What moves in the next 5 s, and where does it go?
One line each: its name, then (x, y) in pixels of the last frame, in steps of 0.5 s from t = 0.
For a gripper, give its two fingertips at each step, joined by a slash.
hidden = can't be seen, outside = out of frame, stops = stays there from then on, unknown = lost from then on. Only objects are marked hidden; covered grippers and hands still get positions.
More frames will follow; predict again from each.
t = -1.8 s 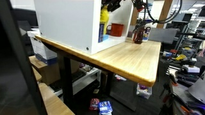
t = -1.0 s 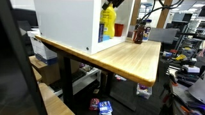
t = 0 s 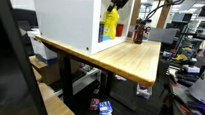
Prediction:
yellow mustard bottle: (111, 24) (110, 24) (110, 24) (110, 24) (111, 24) (112, 24) (116, 22) (121, 19) (127, 16) (132, 20) (136, 23)
gripper: (113, 14)/(109, 12) (113, 14)/(109, 11) (115, 13)/(109, 8) (112, 13)/(107, 10) (110, 14)/(107, 12) (112, 14)/(108, 12) (117, 14)/(114, 12) (123, 5)/(120, 1) (130, 6)/(125, 3) (135, 12)/(129, 9) (141, 17)/(134, 15)

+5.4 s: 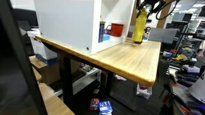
yellow mustard bottle: (140, 26) (143, 27) (145, 28) (145, 32) (144, 32) (143, 32) (141, 31) (142, 32) (144, 32) stops
gripper: (145, 19)/(137, 17) (151, 21)/(142, 20) (151, 22)/(143, 21) (151, 26)/(143, 24) (151, 25)/(141, 22) (149, 23)/(135, 18) (144, 22)/(132, 16) (147, 24)/(134, 20) (149, 17)/(139, 15) (146, 13)/(140, 10) (144, 14)/(143, 13)

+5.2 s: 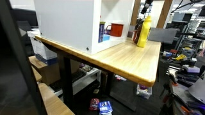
gripper: (142, 14)/(143, 13) (139, 11)/(144, 9) (138, 12)/(142, 5) (137, 12)/(142, 5) (137, 13)/(141, 5) (138, 14)/(141, 7) (138, 14)/(141, 7) (138, 14)/(141, 7) (134, 11)/(137, 4) (129, 14)/(131, 7) (120, 18)/(119, 9)

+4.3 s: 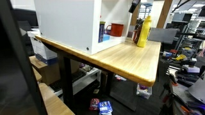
gripper: (131, 13)/(134, 6) (123, 17)/(124, 8) (117, 19)/(113, 10) (115, 19)/(110, 9) (115, 23)/(107, 11) (114, 22)/(106, 10) (114, 25)/(107, 13) (113, 25)/(109, 16) (109, 25)/(107, 20) (105, 22)/(105, 22) (104, 22)/(103, 18)

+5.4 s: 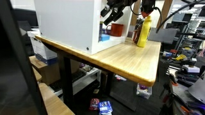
blue SPAM can: (94, 31) (94, 31) (94, 31) (96, 31) (100, 31) (105, 31) (111, 30) (118, 33) (123, 35) (127, 35) (131, 36)
gripper: (105, 24)/(102, 16) (103, 26)/(97, 13) (99, 28)/(95, 20) (98, 24)/(96, 21) (102, 22)/(102, 22) (110, 22)/(110, 21) (118, 19)/(118, 19) (124, 23)/(124, 23) (128, 27)/(128, 27) (132, 28)/(132, 28) (136, 27)/(136, 27)

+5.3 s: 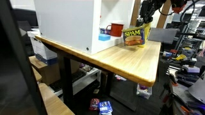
blue SPAM can: (134, 36) (138, 38) (139, 36) (139, 36) (133, 34) (131, 35) (130, 37) (129, 39) (130, 41) stops
gripper: (138, 28)/(138, 28) (141, 29)/(141, 29) (143, 28)/(143, 28) (144, 28)/(144, 28) (138, 27)/(138, 26) (135, 27)/(135, 26) (135, 30)/(135, 29) (135, 31)/(134, 31) (135, 32)/(134, 29) (138, 32)/(134, 26) (137, 23)/(134, 15)

